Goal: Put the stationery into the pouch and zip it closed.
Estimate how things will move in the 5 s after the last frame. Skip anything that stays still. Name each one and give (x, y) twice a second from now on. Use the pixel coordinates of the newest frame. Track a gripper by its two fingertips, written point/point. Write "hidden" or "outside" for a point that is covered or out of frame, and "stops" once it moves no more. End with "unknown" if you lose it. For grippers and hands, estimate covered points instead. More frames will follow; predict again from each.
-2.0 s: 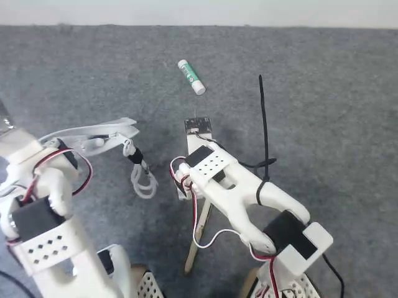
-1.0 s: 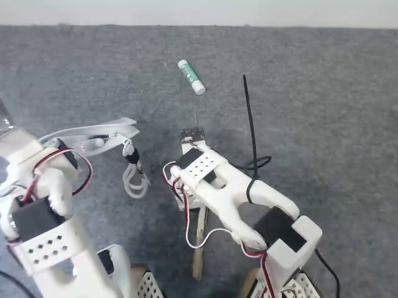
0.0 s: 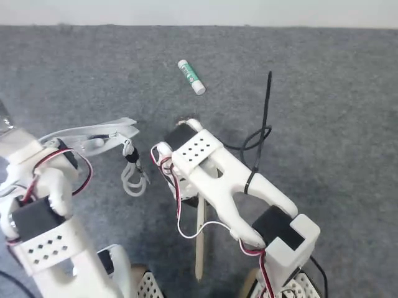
translucent zipper pouch: (92, 137) (92, 137) (102, 135) (119, 133) (128, 134) (132, 134) stops
beige pen: (201, 225) (199, 221) (204, 212) (210, 200) (213, 197) (201, 189) (182, 164) (170, 136) (163, 112) (160, 109) (159, 111)
left gripper: (65, 142)/(68, 146) (65, 142)/(69, 146) (74, 139)/(77, 143) (87, 135)/(91, 139) (97, 133)/(101, 137) (101, 133)/(105, 137) stops
right gripper: (197, 204)/(207, 204) (196, 192)/(206, 192) (203, 174)/(213, 174) (209, 165)/(219, 165) (211, 163)/(222, 160) (201, 156)/(214, 151) (188, 135)/(201, 127) (180, 110)/(194, 102) (174, 88)/(188, 83) (172, 87)/(186, 82) (170, 91)/(184, 85)

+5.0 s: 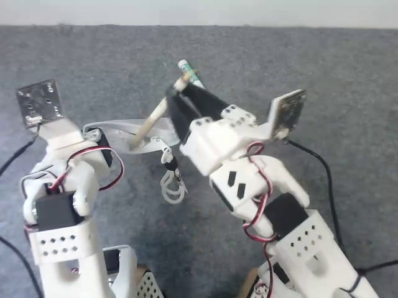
translucent zipper pouch: (132, 135) (132, 135) (132, 135) (129, 136) (129, 135) (124, 134) (111, 134) stops
beige pen: (159, 111) (147, 124) (138, 138) (131, 144) (125, 142) (117, 141) (105, 142) stops
left gripper: (101, 133)/(105, 137) (101, 133)/(105, 137) (101, 133)/(105, 137) (98, 135)/(101, 138) (97, 135)/(101, 138) (93, 135)/(96, 139) (81, 137)/(85, 141) stops
right gripper: (170, 91)/(184, 85) (151, 112)/(165, 104) (141, 134)/(150, 125) (131, 150)/(140, 139) (135, 154)/(150, 135) (146, 151)/(166, 127) (172, 127)/(194, 107) (182, 117)/(204, 101) (186, 113)/(208, 98) (182, 110)/(204, 96) (185, 101)/(207, 89)

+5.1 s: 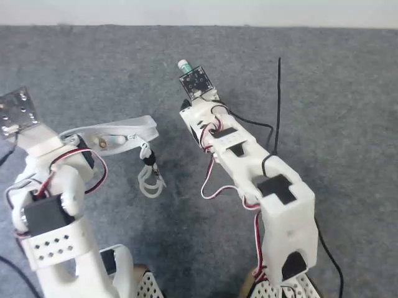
green and white glue stick: (192, 77) (192, 77) (190, 77) (188, 77) (195, 84) (201, 91) (209, 117) (218, 140) (223, 168) (226, 175) (228, 179)
right gripper: (186, 99)/(208, 87) (188, 93)/(207, 83) (189, 89)/(203, 83) (187, 89)/(198, 85) (194, 96)/(204, 92) (199, 103)/(210, 98) (207, 128)/(218, 123) (216, 149)/(227, 143) (220, 173)/(229, 166) stops

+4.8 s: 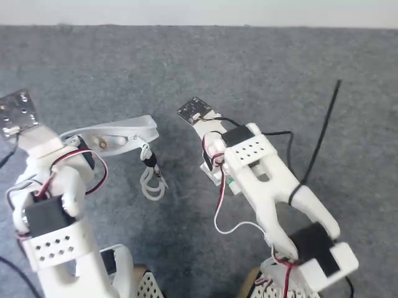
translucent zipper pouch: (111, 134) (111, 134) (111, 134) (111, 134) (111, 134) (111, 134) (120, 133) (137, 132) stops
beige pen: (105, 142) (105, 142) (105, 142) (105, 142) (105, 142) (105, 142) (110, 141) (121, 137) stops
green and white glue stick: (228, 179) (227, 178) (225, 179) (225, 182) (228, 184) (226, 188) (221, 182) (208, 162) (180, 143) (158, 138) (155, 140)
left gripper: (81, 139)/(85, 143) (81, 139)/(85, 143) (81, 139)/(85, 143) (81, 139)/(85, 143) (81, 139)/(85, 143) (81, 139)/(85, 143) (89, 138)/(93, 142) (105, 137)/(109, 140) stops
right gripper: (219, 174)/(229, 168) (217, 174)/(228, 167) (215, 174)/(225, 167) (214, 176)/(225, 169) (216, 178)/(227, 171) (214, 182)/(226, 174) (209, 178)/(223, 168) (195, 162)/(213, 149) (166, 142)/(186, 128) (144, 137)/(162, 121) (142, 140)/(159, 125)

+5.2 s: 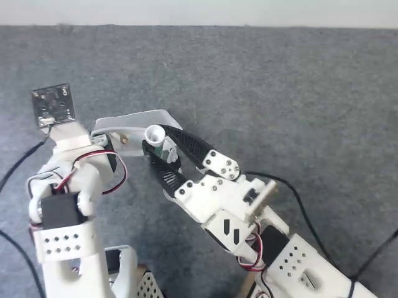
green and white glue stick: (156, 141) (148, 136) (142, 136) (137, 141) (136, 145) (131, 148) (131, 148) (130, 146) (130, 144) (130, 142) hidden
right gripper: (144, 142)/(160, 126) (137, 137)/(153, 122) (130, 137)/(146, 123) (128, 141)/(144, 123) (131, 144)/(145, 126) (144, 140)/(149, 137) (143, 144)/(148, 141) (144, 147)/(148, 144) (145, 148)/(149, 145) (148, 147)/(153, 144) (156, 145)/(160, 142)

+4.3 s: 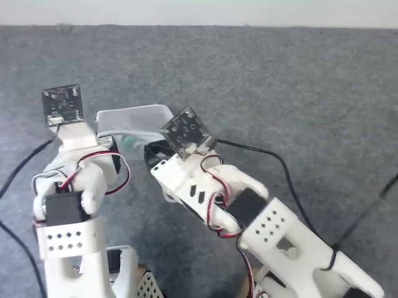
right gripper: (146, 148)/(150, 145) (153, 146)/(157, 143) (160, 143)/(165, 140) (164, 142)/(168, 139) (173, 149)/(180, 145) (183, 162)/(197, 148) (180, 163)/(201, 141) (175, 162)/(200, 135) (173, 165)/(194, 141) (171, 160)/(185, 142) (170, 158)/(180, 148)

